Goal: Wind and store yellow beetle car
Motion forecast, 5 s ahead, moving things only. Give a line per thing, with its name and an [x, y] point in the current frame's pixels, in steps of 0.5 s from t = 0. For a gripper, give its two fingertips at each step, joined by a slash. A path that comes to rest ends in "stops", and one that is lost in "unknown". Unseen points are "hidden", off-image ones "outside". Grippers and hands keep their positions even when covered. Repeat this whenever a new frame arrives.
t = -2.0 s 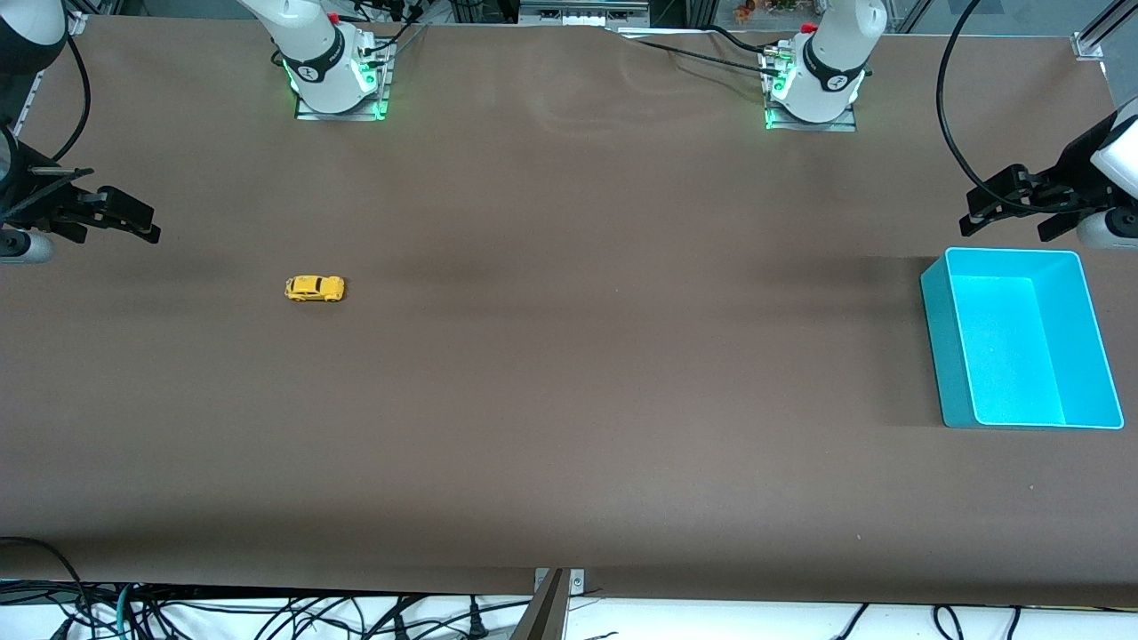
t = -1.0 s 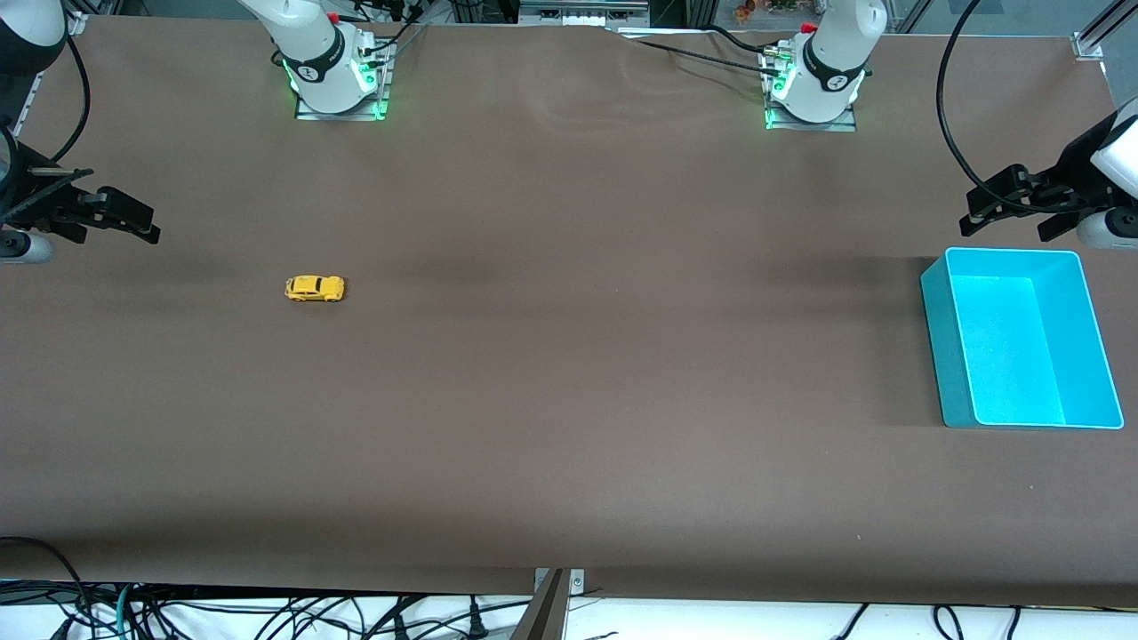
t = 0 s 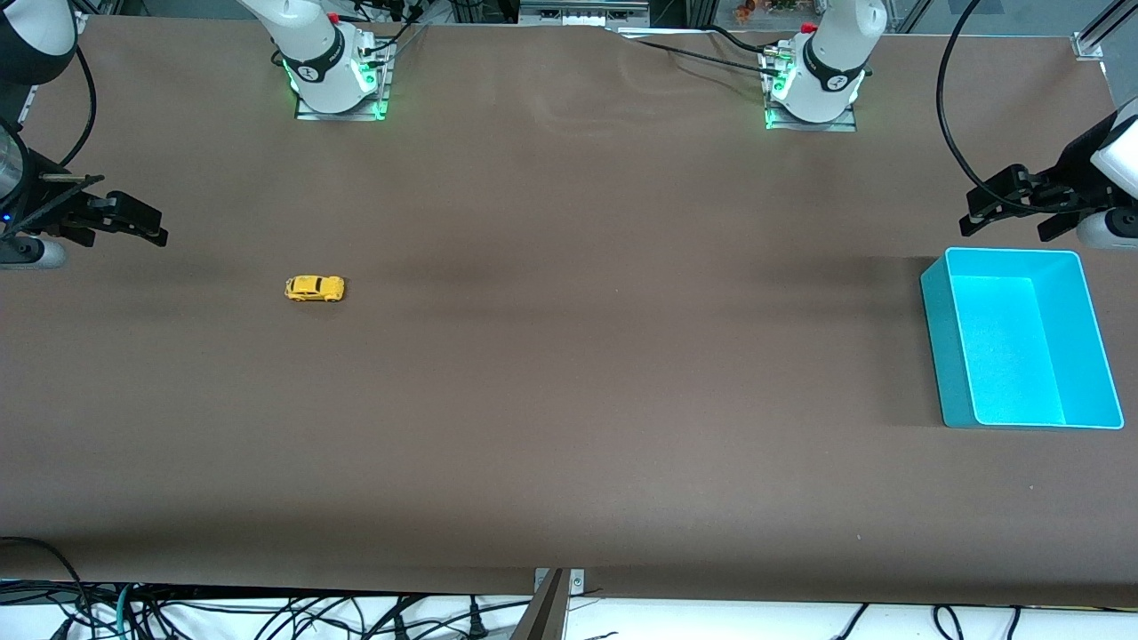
robot's right gripper: [96, 240]/[162, 240] [107, 248]/[171, 247] [124, 257]/[187, 254] [151, 265]/[203, 230] [198, 291]/[221, 240] [271, 307]/[283, 262] [307, 316]/[308, 274] [314, 309]/[313, 267] [315, 303]/[314, 274] [315, 300]/[314, 279] [300, 299]/[300, 279]

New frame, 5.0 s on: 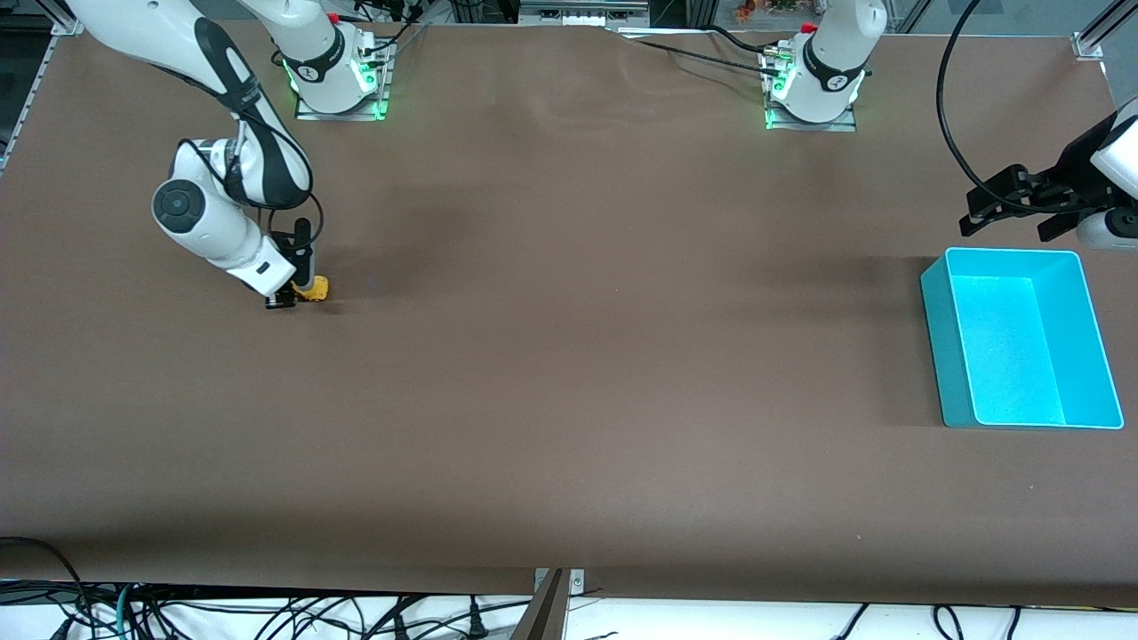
yellow beetle toy car: [301, 288] [270, 283] [240, 279] [218, 275] [200, 272] [203, 270] [339, 267] [517, 264] [691, 263] [865, 262] [900, 261]
robot's left gripper: [966, 228]/[1037, 233] [966, 228]/[1037, 233] [966, 228]/[1037, 233] [966, 228]/[1037, 233] [966, 228]/[1037, 233] [966, 228]/[1037, 233] [966, 228]/[1037, 233] [965, 228]/[1037, 234] [951, 235]/[1021, 241] [916, 250]/[982, 258] [884, 259]/[935, 293]
robot's right gripper: [298, 299]/[298, 279] [267, 297]/[268, 277] [238, 292]/[239, 272] [207, 289]/[207, 269] [186, 288]/[188, 268] [192, 283]/[190, 248] [174, 282]/[172, 239] [135, 292]/[143, 245] [119, 304]/[139, 255] stops

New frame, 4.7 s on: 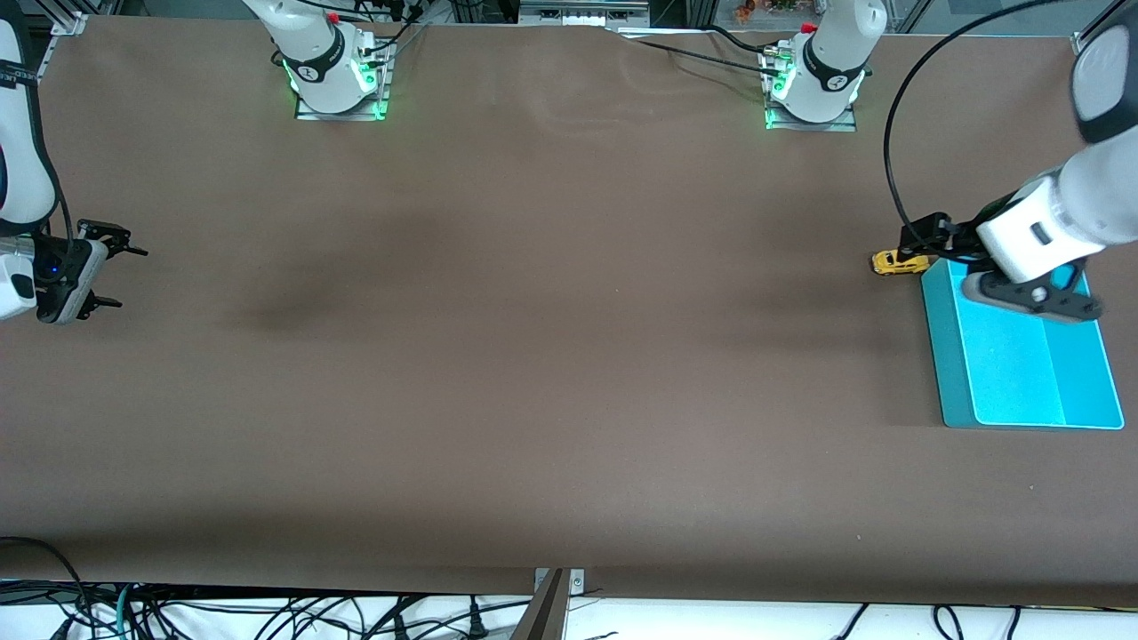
robot's left gripper: [901, 254]/[964, 272] [874, 264]/[914, 307] [864, 267]/[889, 313] [854, 255]/[868, 300] [875, 239]/[883, 284] [894, 232]/[900, 275] [899, 232]/[907, 273] [895, 235]/[902, 273] [896, 247]/[899, 267] [899, 247]/[902, 267] [886, 245]/[891, 265]
robot's right gripper: [121, 301]/[144, 254] [109, 303]/[142, 258] [108, 305]/[147, 265] [127, 292]/[181, 268] [144, 235]/[206, 230] [97, 232]/[164, 230] [86, 213]/[152, 214] [84, 211]/[150, 212] [73, 211]/[137, 215] [71, 211]/[135, 216] [61, 212]/[124, 219]

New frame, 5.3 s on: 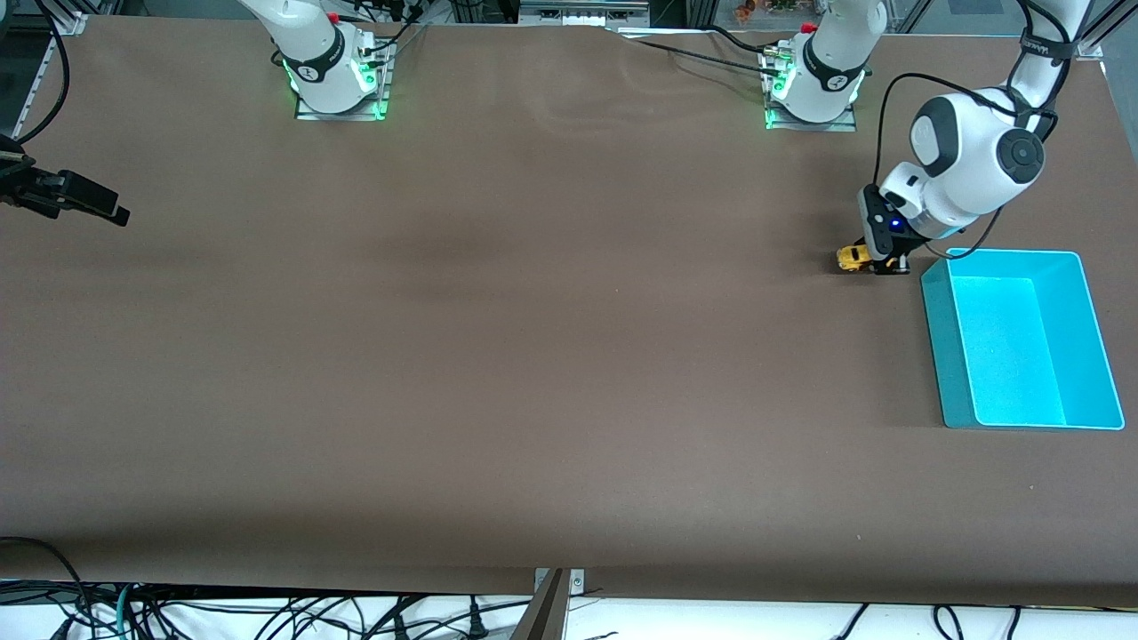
yellow beetle toy car: [864, 258] [915, 261] [1009, 278] [996, 310] [989, 327] stops
robot's left gripper: [860, 247]/[865, 268] [918, 249]/[922, 274] [1013, 266]/[1016, 290] [999, 302]/[1002, 325] [972, 322]/[975, 343] [983, 315]/[989, 352] [994, 271]/[1017, 320] [947, 253]/[1001, 289] [974, 219]/[1048, 232] [978, 230]/[1050, 240] [971, 221]/[1041, 225]

